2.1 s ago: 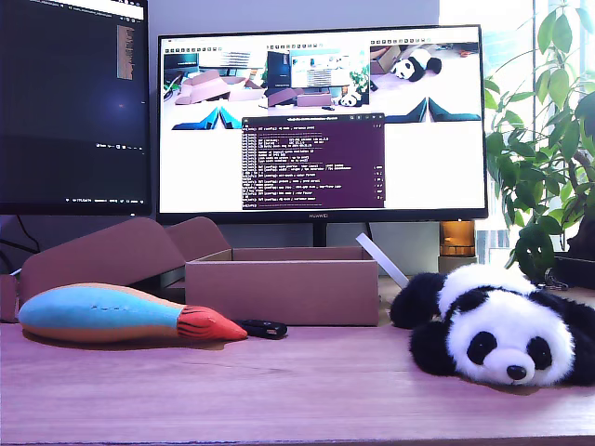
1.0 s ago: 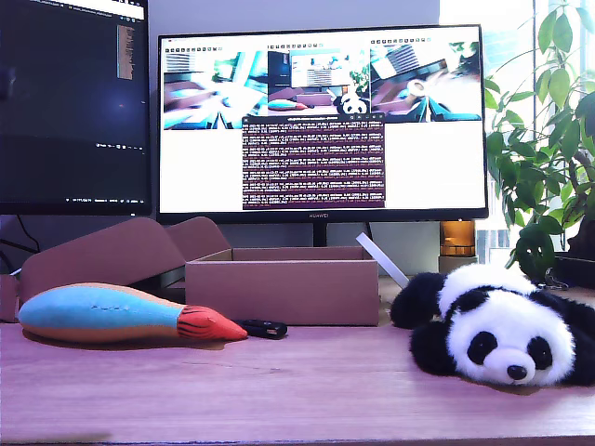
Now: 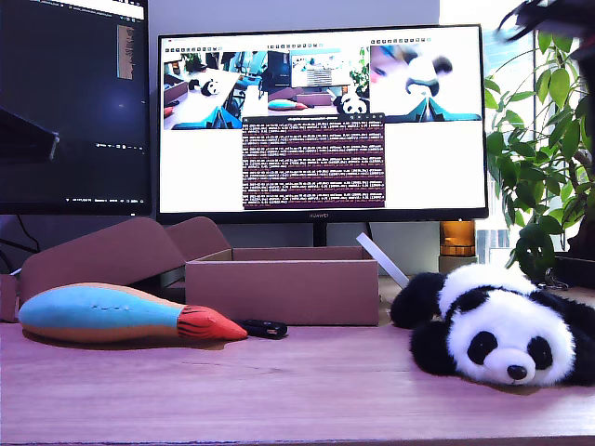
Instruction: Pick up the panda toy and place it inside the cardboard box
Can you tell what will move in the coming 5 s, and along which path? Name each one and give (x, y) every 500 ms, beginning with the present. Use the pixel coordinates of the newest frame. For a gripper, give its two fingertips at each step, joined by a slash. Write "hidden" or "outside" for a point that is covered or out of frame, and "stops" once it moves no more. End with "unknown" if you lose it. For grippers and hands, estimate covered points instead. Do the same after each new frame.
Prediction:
black and white plush panda: (496, 325) (496, 325) (496, 325) (495, 326) (492, 326) (490, 325) (488, 318) (461, 236) (383, 153) (315, 158) (287, 200)
right gripper: outside (453, 254)/(536, 283) (443, 271)/(534, 291) (450, 298)/(544, 310) (452, 310)/(541, 318) (451, 307)/(529, 313) (471, 294)/(516, 298) (454, 214)/(492, 215) (385, 133)/(410, 137) (320, 144)/(341, 149) (286, 178)/(310, 183)

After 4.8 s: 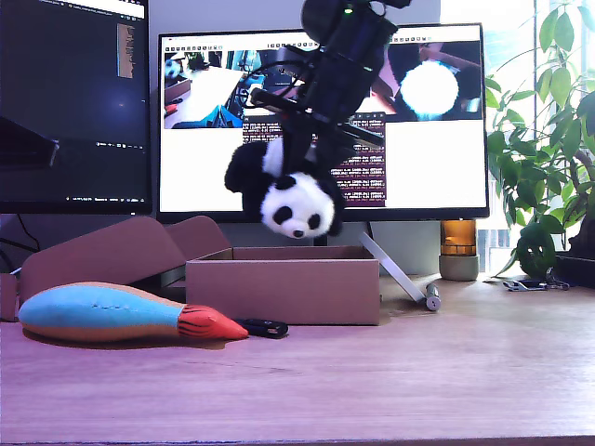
black and white plush panda: (285, 187) (288, 219) (291, 251) (294, 276) stops
right gripper: (289, 178)/(312, 183) (282, 178)/(307, 182) (275, 178)/(302, 180) (274, 179)/(296, 181) (287, 184)/(292, 184) (299, 136)/(304, 136) (338, 121)/(342, 121) (393, 137)/(397, 138) outside outside outside
left gripper: (58, 144)/(53, 161) (52, 143)/(47, 158) (47, 143)/(42, 156) (43, 141)/(38, 154) (42, 139)/(36, 152) (29, 143)/(23, 155) outside outside outside outside outside

